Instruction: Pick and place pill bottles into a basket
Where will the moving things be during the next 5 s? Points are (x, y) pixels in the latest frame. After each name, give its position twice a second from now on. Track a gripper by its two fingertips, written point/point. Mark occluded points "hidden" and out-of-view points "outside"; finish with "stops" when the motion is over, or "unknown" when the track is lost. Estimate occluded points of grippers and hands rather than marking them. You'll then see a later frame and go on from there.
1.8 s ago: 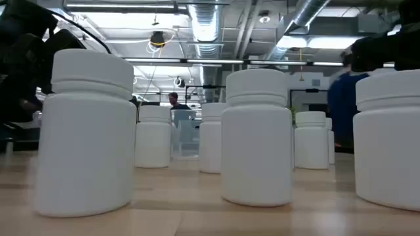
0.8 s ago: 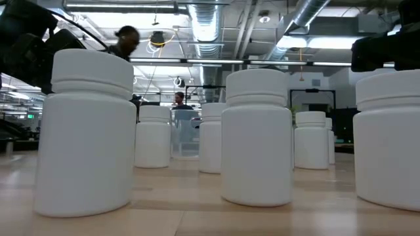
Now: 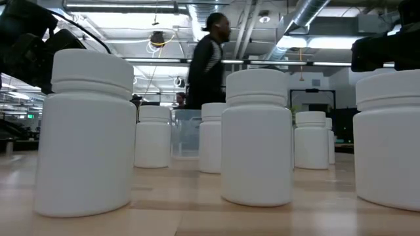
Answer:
robot's left gripper: (108, 101)/(97, 93) (107, 101)/(97, 93) (108, 101)/(97, 93) (108, 101)/(97, 93) (108, 101)/(97, 93) (108, 101)/(97, 93) (102, 92)/(83, 85) (106, 91)/(89, 86) (107, 90)/(90, 84) (106, 90)/(91, 82) (114, 67)/(99, 58)
robot's right gripper: (367, 48)/(352, 51) (367, 48)/(352, 51) (367, 48)/(352, 51) (366, 50)/(353, 45) (367, 44)/(352, 48) (363, 44)/(349, 51) (355, 47)/(343, 53) (355, 52)/(344, 56) (344, 65)/(335, 70) (346, 60)/(337, 67) (340, 79)/(334, 85)

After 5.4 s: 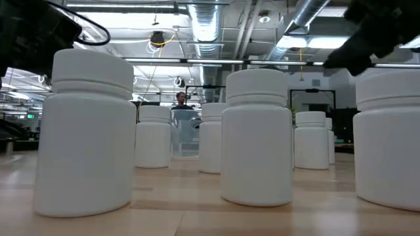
robot's left gripper: (113, 75)/(99, 67) (116, 66)/(101, 59) (116, 65)/(101, 58) stops
robot's right gripper: (326, 61)/(322, 67) (312, 66)/(309, 69) (313, 82)/(310, 85) (332, 95)/(324, 99) (329, 105)/(322, 106) (319, 105)/(313, 106) (318, 107)/(312, 110) (322, 107)/(314, 111) (318, 106)/(311, 110) (323, 124)/(314, 125) (326, 137)/(316, 135)

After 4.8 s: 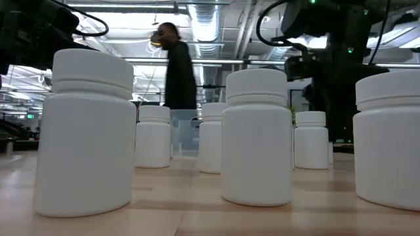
white pill bottle: (321, 141) (321, 141) (321, 141) (321, 141) (305, 121) (285, 96) (262, 76) (245, 70) (225, 78) (221, 99) (222, 106)
robot's right gripper: (328, 141)/(318, 138) (324, 130)/(314, 129) (323, 130)/(314, 129) (321, 129)/(315, 129) (320, 124)/(314, 124) (296, 86)/(291, 89) (266, 64)/(263, 67) (249, 56)/(248, 60) (228, 68)/(226, 71) (223, 90)/(220, 92) (226, 95)/(222, 97)

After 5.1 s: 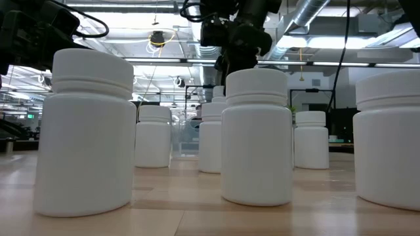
robot's right gripper: (225, 97)/(221, 99) (226, 101)/(222, 104) (226, 101)/(221, 104) (226, 101)/(221, 104) (229, 117)/(223, 118) (229, 116)/(223, 118) (229, 116)/(222, 118) (226, 110)/(220, 111) (260, 88)/(252, 94) (265, 82)/(257, 90) (282, 77)/(274, 85)

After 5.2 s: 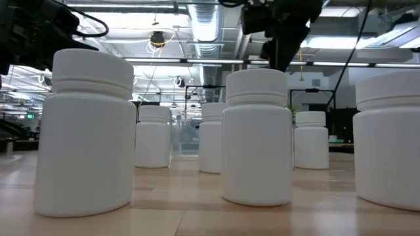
robot's left gripper: (114, 62)/(99, 53) (109, 61)/(90, 51) stops
robot's right gripper: (279, 75)/(274, 83) (275, 97)/(270, 103) (273, 99)/(268, 104) (273, 99)/(268, 104) (272, 99)/(266, 104) (289, 82)/(282, 89) outside (265, 37)/(261, 46) (282, 96)/(277, 100) (276, 108)/(272, 111) (273, 116)/(269, 119)

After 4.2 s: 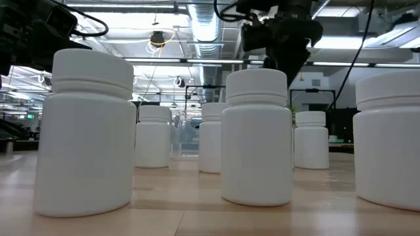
white pill bottle: hidden hidden hidden hidden hidden hidden hidden hidden (255, 83) (246, 70) (235, 67)
robot's right gripper: (276, 98)/(272, 102) (276, 113)/(271, 116) (271, 119)/(267, 121) (272, 123)/(268, 124) (274, 124)/(270, 125) (275, 124)/(271, 125) (273, 111)/(270, 113) (266, 90)/(263, 93) (256, 66)/(254, 70) (248, 54)/(247, 60) (239, 53)/(237, 58)

